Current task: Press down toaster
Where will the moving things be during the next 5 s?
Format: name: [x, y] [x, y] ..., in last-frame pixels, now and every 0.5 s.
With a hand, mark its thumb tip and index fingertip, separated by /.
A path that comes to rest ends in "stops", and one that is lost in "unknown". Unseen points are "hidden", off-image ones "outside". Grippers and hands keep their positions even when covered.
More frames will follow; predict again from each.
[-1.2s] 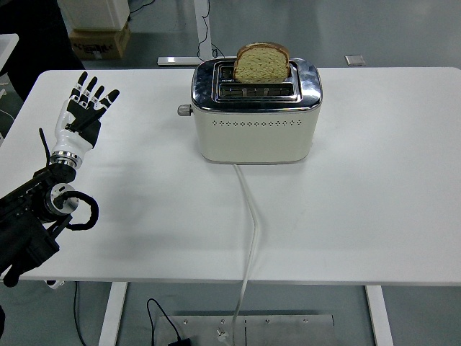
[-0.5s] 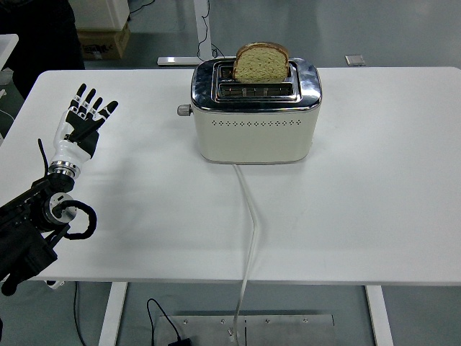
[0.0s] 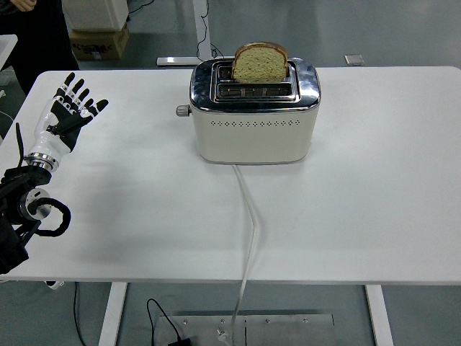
bread slice: [261, 66] [261, 66] [261, 66] [261, 66] [261, 66] [261, 66] [261, 66] [261, 67] [261, 70] [261, 77] [261, 85]
silver toaster lever: [184, 110] [184, 110] [184, 110] [184, 110] [184, 110] [184, 110] [184, 110] [185, 111] [185, 113] [186, 118] [188, 126]
black and white robot hand: [107, 102]/[73, 74] [118, 112]/[91, 70] [129, 127]/[111, 72] [134, 154]/[134, 91] [144, 165]/[154, 101] [153, 164]/[164, 102] [163, 167]/[177, 106] [166, 171]/[181, 110] [169, 173]/[183, 112] [172, 177]/[185, 117] [173, 184]/[185, 125]

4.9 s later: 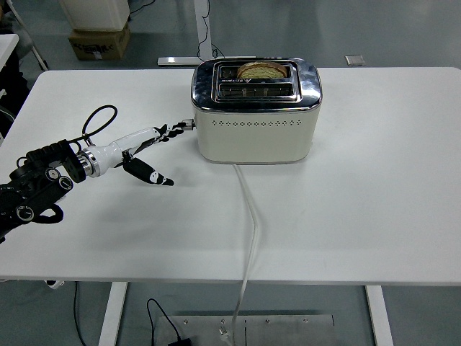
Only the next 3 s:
bread slice: [261, 84] [262, 78] [262, 66] stops
silver toaster lever: [187, 125] [187, 120] [184, 110] stops
black and white robot hand: [173, 183]/[185, 124] [171, 186]/[182, 128] [164, 178]/[168, 123] [153, 150]/[143, 98] [136, 111]/[114, 69] [120, 86]/[91, 58] [116, 86]/[84, 64]

